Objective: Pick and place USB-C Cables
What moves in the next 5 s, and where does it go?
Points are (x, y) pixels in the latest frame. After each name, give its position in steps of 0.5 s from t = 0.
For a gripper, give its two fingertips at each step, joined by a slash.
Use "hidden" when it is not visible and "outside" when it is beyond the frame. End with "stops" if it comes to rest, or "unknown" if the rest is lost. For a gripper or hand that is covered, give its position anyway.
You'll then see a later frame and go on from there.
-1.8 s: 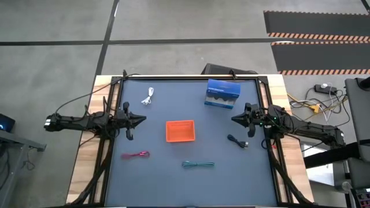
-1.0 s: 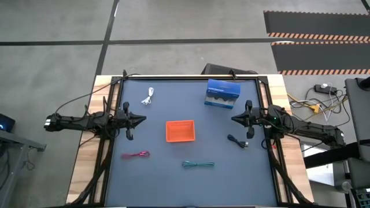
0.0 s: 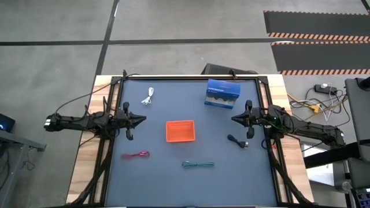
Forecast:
robot's left gripper: (146, 118)/(146, 118) (146, 118)/(146, 118) (146, 118)/(146, 118) (143, 114)/(143, 114) (130, 104)/(130, 104) (130, 105)/(130, 105) (132, 104)/(132, 104) (136, 103)/(136, 103) (128, 98)/(128, 98) stops
robot's right gripper: (231, 120)/(231, 120) (231, 120)/(231, 120) (231, 120)/(231, 120) (232, 109)/(232, 109) (234, 104)/(234, 104) (233, 108)/(233, 108) (233, 114)/(233, 114) (229, 119)/(229, 119) (227, 132)/(227, 132) (234, 142)/(234, 142) (234, 143)/(234, 143)

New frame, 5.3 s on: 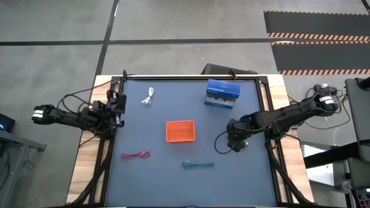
black USB cable: (238, 142) (238, 142) (238, 142) (236, 142) (234, 143) (230, 143) (215, 137) (202, 133) (194, 128) (188, 123) (182, 123)
robot's right gripper: (234, 139)/(234, 139) (237, 141)/(237, 141) (235, 144)/(238, 140) (232, 146)/(235, 141) (232, 145)/(233, 144) (226, 142)/(226, 141) (209, 137)/(210, 136) (196, 133)/(197, 132) (189, 124)/(189, 122) (184, 121)/(184, 120) (180, 121)/(180, 120)

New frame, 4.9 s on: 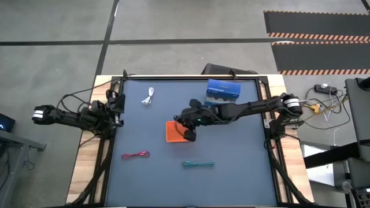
black USB cable: (183, 122) (182, 124) (182, 127) (181, 128) stops
robot's right gripper: (179, 121)/(179, 120) (178, 125)/(178, 124) (178, 127)/(178, 126) (177, 130)/(177, 129) (177, 129)/(177, 128) (177, 129)/(177, 128) (177, 130)/(177, 128) (177, 130)/(177, 128) (176, 131)/(177, 126) (181, 134)/(182, 130) (185, 140)/(185, 137)

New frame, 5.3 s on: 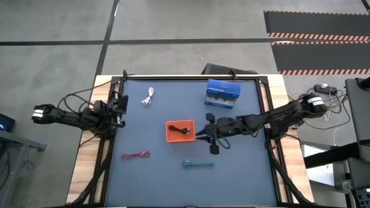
robot's left gripper: (128, 97)/(128, 97) (139, 99)/(139, 99) (157, 107)/(157, 107) (165, 108)/(165, 108) (162, 103)/(162, 103) (156, 97)/(156, 97) (155, 93)/(155, 93) (152, 93)/(152, 93) (149, 92)/(154, 94) (148, 95)/(152, 97) (149, 96)/(152, 97)
robot's right gripper: (196, 137)/(196, 135) (209, 132)/(208, 130) (215, 130)/(215, 128) (216, 130)/(216, 128) (218, 130)/(218, 128) (222, 125)/(222, 123) stops

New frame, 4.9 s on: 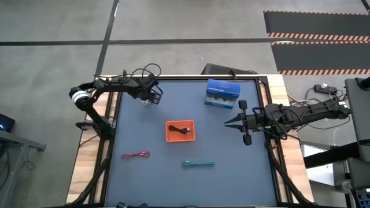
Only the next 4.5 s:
white USB cable: (148, 96) (148, 96) (151, 96) (166, 105) (179, 120) (187, 134) (189, 138) (187, 136) (185, 133) (183, 132)
robot's left gripper: (148, 96)/(152, 97) (151, 96)/(151, 96) (152, 96)/(152, 96) (168, 106)/(168, 107) (182, 128)/(182, 128) (187, 141)/(188, 142) (186, 140)/(186, 141) (184, 137)/(184, 138) stops

